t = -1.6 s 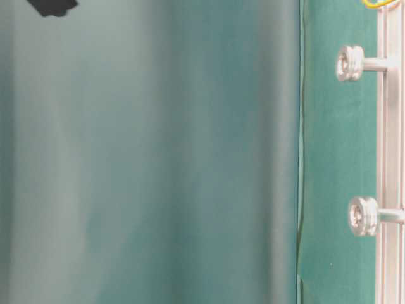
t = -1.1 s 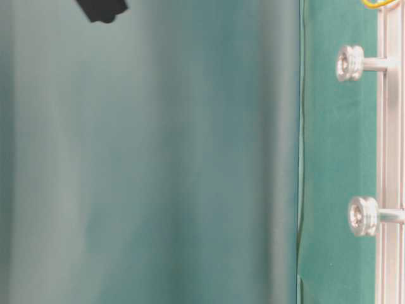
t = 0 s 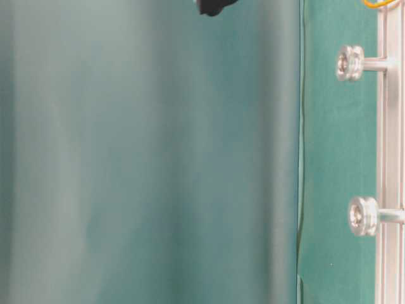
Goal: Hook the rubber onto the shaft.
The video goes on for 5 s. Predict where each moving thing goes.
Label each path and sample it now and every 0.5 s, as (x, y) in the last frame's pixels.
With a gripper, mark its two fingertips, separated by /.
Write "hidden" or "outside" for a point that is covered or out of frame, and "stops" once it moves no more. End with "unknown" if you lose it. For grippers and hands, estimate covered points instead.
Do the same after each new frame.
orange rubber loop: (378, 3) (378, 3) (380, 4) (382, 5) (365, 6) (292, 13) (284, 19) (282, 40) (286, 56) (301, 54) (315, 52)
black robot gripper: outside outside outside outside outside outside outside outside (278, 27)/(277, 35) (296, 25)/(293, 33) (313, 22)/(310, 31)

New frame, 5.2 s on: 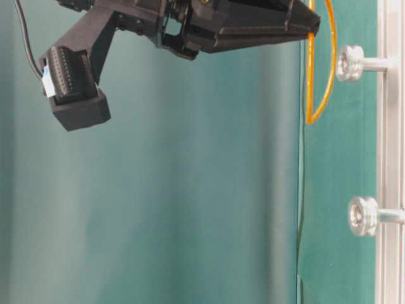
orange rubber loop: (321, 51) (322, 51) (327, 50) (332, 50) (333, 55) (336, 52) (339, 47) (343, 42) (346, 40) (353, 44) (353, 54)
black robot gripper: (319, 22)/(316, 30) (319, 22)/(316, 30) (324, 16)/(321, 26) (330, 9)/(328, 19) (336, 10)/(334, 20) (341, 7)/(339, 14) (346, 4)/(344, 8) (352, 0)/(350, 1) (360, 10)/(356, 11) (370, 36)/(366, 36) (365, 61)/(361, 60)

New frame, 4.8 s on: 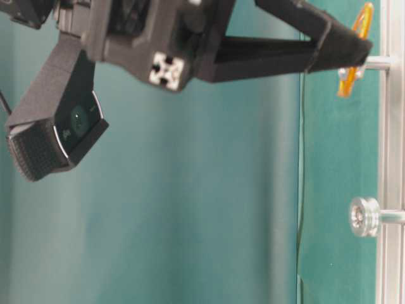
orange rubber loop: (356, 49) (349, 61) (342, 72) (340, 92) (338, 109) (337, 124) (341, 138) (345, 143) (351, 143) (357, 144) (361, 143)
black robot gripper: (370, 51)/(366, 50) (356, 79)/(354, 75) (342, 106)/(341, 99) (335, 149)/(335, 141) (330, 183)/(330, 175) (328, 212)/(328, 203) (336, 238)/(335, 230) (345, 250)/(344, 242) (357, 251)/(357, 243) (373, 255)/(372, 247) (381, 250)/(380, 242)

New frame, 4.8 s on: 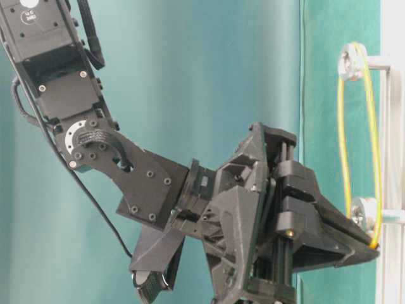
orange rubber loop: (359, 144) (362, 142) (364, 141) (366, 139) (364, 139) (360, 139) stops
black robot gripper: (378, 255)/(377, 247) (385, 245)/(383, 237) (391, 235)/(389, 227) (396, 219)/(393, 211) (391, 182)/(389, 175) (381, 151)/(380, 144) (383, 166)/(374, 137) (385, 178)/(369, 132) (358, 177)/(343, 125) (284, 163)/(283, 114) (232, 148)/(240, 103)

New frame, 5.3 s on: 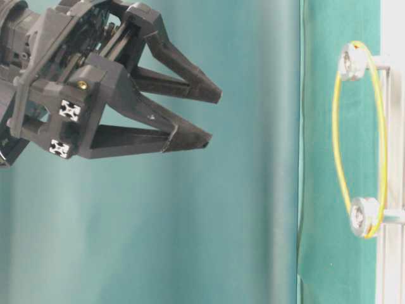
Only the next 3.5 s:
black robot gripper: (210, 139)/(221, 96) (215, 131)/(215, 103) (222, 118)/(211, 114) (222, 111)/(205, 117) (210, 78)/(194, 91) (193, 29)/(181, 50) (194, 8)/(181, 33) (201, 6)/(186, 33)

